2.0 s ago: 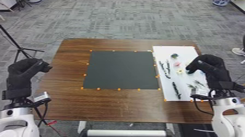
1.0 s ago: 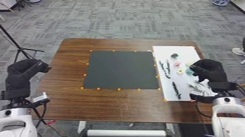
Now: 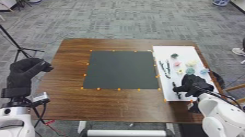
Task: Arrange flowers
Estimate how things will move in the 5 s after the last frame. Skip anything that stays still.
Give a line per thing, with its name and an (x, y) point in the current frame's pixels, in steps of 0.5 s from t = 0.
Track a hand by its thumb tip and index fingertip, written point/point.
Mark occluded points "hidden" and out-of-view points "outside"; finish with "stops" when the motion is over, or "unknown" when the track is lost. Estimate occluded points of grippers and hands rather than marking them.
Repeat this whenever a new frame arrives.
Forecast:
straight green leafy sprig: (176, 91) (176, 91) (176, 90) (173, 85) (170, 80) (152, 72) (120, 65) (109, 72) (102, 81) (100, 85) (99, 85)
left hand: (50, 65)/(54, 68) (51, 65)/(54, 69) (50, 66)/(54, 69) (50, 66)/(54, 70) (50, 66)/(53, 70) (41, 67)/(42, 65) (29, 60)/(26, 55) (39, 56)/(38, 51) (48, 56)/(47, 51) (50, 59)/(49, 55) (46, 63)/(45, 59)
right hand: (173, 89)/(182, 84) (172, 93)/(180, 87) (173, 93)/(177, 89) (171, 87)/(175, 83) (170, 82)/(172, 78) (152, 74)/(153, 70) (119, 67)/(121, 63) (108, 73)/(109, 69) (101, 81)/(102, 77) (98, 84)/(99, 80) (96, 82)/(95, 75)

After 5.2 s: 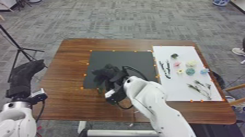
left hand: (44, 65)/(43, 60) (46, 65)/(45, 60) (48, 64)/(46, 59) (49, 64)/(48, 59) (52, 63)/(52, 58) (51, 63)/(50, 58) (52, 62)/(51, 58) (53, 62)/(52, 58) (54, 63)/(53, 58) (55, 64)/(54, 59) (54, 66)/(52, 60)
right hand: (94, 81)/(92, 72) (93, 85)/(92, 76) (93, 89)/(91, 80) (92, 93)/(91, 84) (92, 87)/(91, 79) (95, 89)/(94, 81) (97, 93)/(97, 85) (96, 90)/(96, 83) (96, 88)/(96, 81) (96, 85)/(95, 77) (106, 71)/(107, 65)

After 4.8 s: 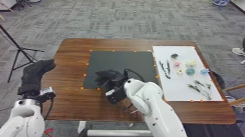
three-branched green sprig: (200, 89) (200, 89) (200, 89) (200, 89) (200, 89) (199, 90) (183, 73) (129, 65) (123, 70) (116, 75) (111, 79)
left hand: (55, 65)/(54, 60) (52, 66)/(50, 61) (48, 69)/(46, 62) (48, 68)/(47, 62) (47, 68)/(47, 63) (48, 66)/(47, 61) (41, 61)/(44, 68) (44, 63)/(47, 70) (49, 63)/(51, 70) (53, 63)/(54, 71) (56, 63)/(58, 71)
right hand: (95, 80)/(96, 73) (122, 58)/(125, 54) (183, 63)/(191, 60) (190, 74)/(201, 70) (190, 90)/(202, 84) (192, 90)/(195, 86) (178, 71)/(181, 67) (125, 65)/(127, 61) (122, 68)/(121, 63) (118, 70)/(114, 65) (114, 72)/(108, 67)

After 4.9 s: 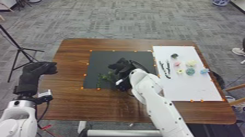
three-branched green sprig: (111, 79) (112, 79) (113, 79) (115, 79) (117, 79) stops
left hand: (56, 64)/(57, 71) (57, 63)/(58, 71) (58, 63)/(59, 71) (59, 64)/(60, 72) (59, 64)/(60, 72) (58, 66)/(59, 73) (57, 67)/(57, 74) (56, 67)/(57, 74) (57, 68)/(58, 75) stops
right hand: (115, 73)/(108, 67) (107, 71)/(107, 67) (104, 73)/(107, 69) (104, 76)/(107, 72) (107, 77)/(111, 73) (125, 69)/(130, 64) (143, 60)/(149, 56) (152, 61)/(161, 56) (157, 66)/(167, 61) (161, 69)/(167, 64) (163, 69)/(166, 65)

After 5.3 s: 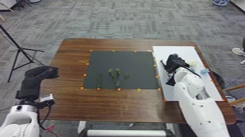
forked dark green stem: (167, 68) (156, 64) (138, 76) (140, 75) (141, 75) (143, 76) (143, 76) (142, 77) stops
right hand: (165, 68)/(167, 64) (154, 63)/(156, 59) (136, 75)/(139, 72) (138, 74)/(140, 70) (139, 70)/(143, 73) (150, 68)/(145, 58) (149, 72)/(150, 73) (144, 74)/(148, 80) (138, 75)/(142, 82) (147, 74)/(150, 81) (134, 69)/(137, 67)

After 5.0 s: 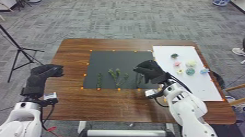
small pale yellow flower with dark centre: (180, 71) (180, 71) (180, 71) (180, 71) (176, 69) (153, 54) (115, 46) (99, 57) (85, 69) (86, 77) (85, 76)
left hand: (62, 67)/(64, 75) (63, 67)/(64, 75) (63, 68)/(64, 75) (65, 68)/(66, 76) (62, 70)/(63, 75) (50, 76)/(50, 71) (51, 77)/(50, 73) (52, 73)/(51, 68) (52, 69)/(51, 64) (53, 68)/(52, 62) (54, 68)/(53, 62)
right hand: (134, 69)/(137, 67) (164, 49)/(166, 38) (180, 69)/(181, 61) (178, 75)/(179, 68) (174, 72)/(174, 67) (152, 56)/(153, 52) (115, 47)/(115, 43) (99, 58)/(98, 54) (85, 71)/(85, 66) (86, 79)/(85, 74) (86, 78)/(84, 73)

